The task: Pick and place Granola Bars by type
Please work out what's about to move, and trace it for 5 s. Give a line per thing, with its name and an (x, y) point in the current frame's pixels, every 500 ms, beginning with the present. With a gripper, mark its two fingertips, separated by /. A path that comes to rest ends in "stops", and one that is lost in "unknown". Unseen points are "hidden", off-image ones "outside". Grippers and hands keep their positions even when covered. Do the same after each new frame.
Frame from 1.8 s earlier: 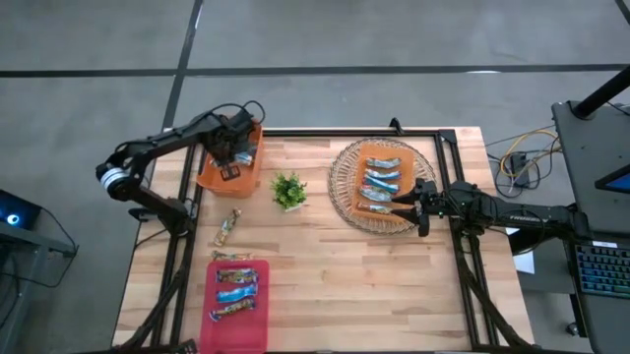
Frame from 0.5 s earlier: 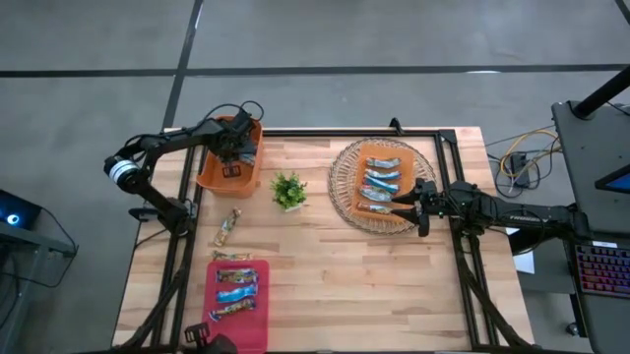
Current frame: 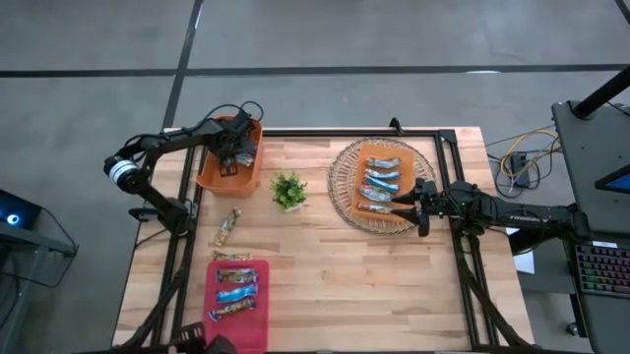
robot's left gripper: (224, 146)/(226, 154) (219, 129)/(226, 140) (205, 142)/(218, 151) (210, 177)/(226, 184) (220, 206)/(236, 211) (218, 217)/(234, 221) (217, 223)/(231, 227) (219, 225)/(231, 229) (233, 229)/(233, 229) (248, 222)/(248, 222) (261, 214)/(261, 214)

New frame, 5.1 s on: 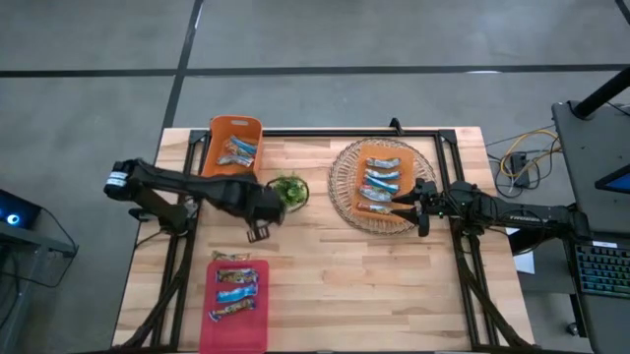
gold and silver granola bar: hidden (246, 168) (239, 153) (238, 156) (235, 162) (232, 167) (230, 171) (231, 174) stops
robot's left gripper: (260, 208)/(260, 208) (244, 167)/(244, 167) (236, 140)/(236, 140) (236, 150)/(236, 150) (223, 151)/(223, 151) (223, 168)/(223, 168) (232, 167)/(232, 167) (226, 156)/(228, 162) (220, 143)/(226, 158) (218, 167)/(221, 183) (221, 187)/(221, 203)

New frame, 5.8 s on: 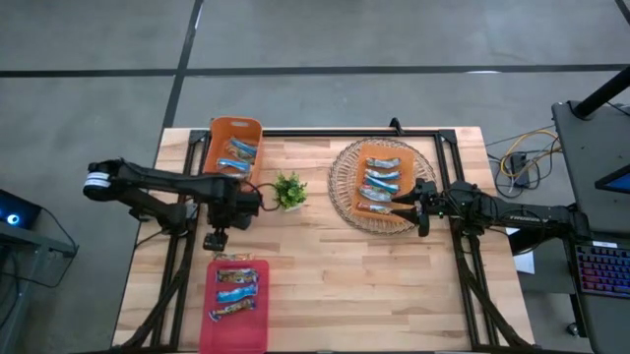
brown granola bar: (231, 256) (231, 256) (231, 256) (231, 256) (231, 256) (231, 255) (232, 254) (237, 234) (244, 209) (240, 189) (234, 172)
robot's left gripper: (224, 225)/(220, 240) (226, 238)/(223, 252) (227, 242)/(225, 256) (231, 247)/(230, 261) (234, 249)/(233, 263) (234, 250)/(234, 262) (234, 257)/(234, 257) (239, 237)/(239, 237) (248, 212)/(248, 212) (245, 173)/(245, 173) (233, 164)/(233, 164)

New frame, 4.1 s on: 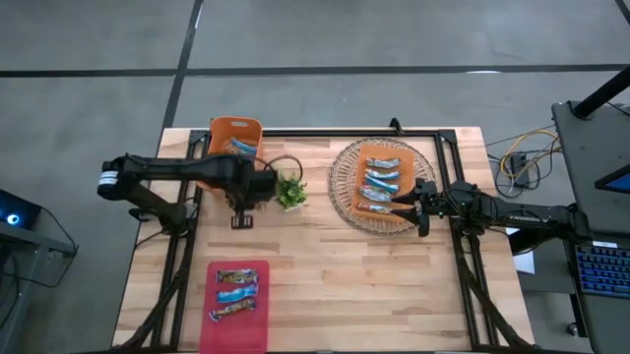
brown granola bar: (245, 204) (239, 186) (232, 168) (231, 175) (230, 179) (230, 182) (230, 184) (230, 184) (230, 184) (230, 184) hidden
robot's left gripper: (249, 204)/(249, 204) (241, 168)/(241, 168) (232, 166)/(232, 166) (230, 176)/(230, 176) (227, 177)/(227, 177) (227, 179)/(228, 181) (228, 169)/(233, 180) (248, 153)/(255, 170) (278, 146)/(286, 163) (285, 167)/(287, 189) (263, 184)/(260, 204)

